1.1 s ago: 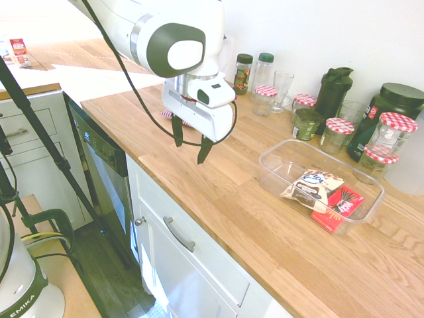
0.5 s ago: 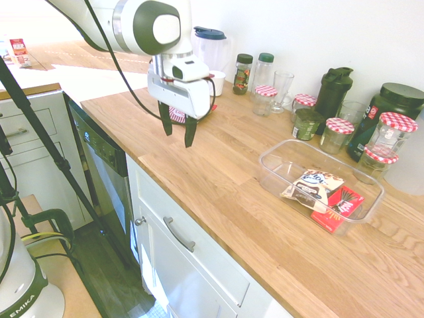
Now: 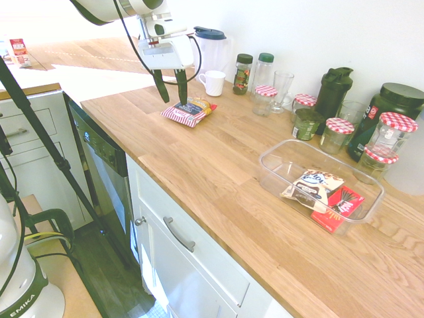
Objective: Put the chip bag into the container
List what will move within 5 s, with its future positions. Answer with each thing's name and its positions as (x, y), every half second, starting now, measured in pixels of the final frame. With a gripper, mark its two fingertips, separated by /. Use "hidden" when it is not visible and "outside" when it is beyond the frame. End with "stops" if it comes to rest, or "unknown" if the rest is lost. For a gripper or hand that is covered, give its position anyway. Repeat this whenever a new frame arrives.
red and white striped chip bag: (189, 111) (189, 111) (189, 111) (189, 111) (189, 111) (192, 112) (196, 111) (199, 110) (224, 122) (258, 139) (293, 157)
robot gripper: (166, 103)/(184, 105) (161, 101)/(177, 99) (164, 108)/(180, 105) (164, 111)/(179, 108) (168, 111)/(185, 111) (173, 112)/(186, 111) (178, 112)/(188, 112) (184, 111)/(190, 113) (212, 122)/(216, 124) (249, 139)/(254, 141) (287, 155)/(292, 158)

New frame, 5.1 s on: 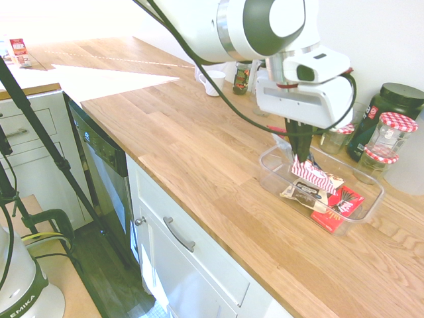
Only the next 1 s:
red and white striped chip bag: (302, 162) (307, 170) (311, 178)
robot gripper: (297, 160)/(302, 162) (303, 171)/(310, 175) (309, 182)/(317, 188)

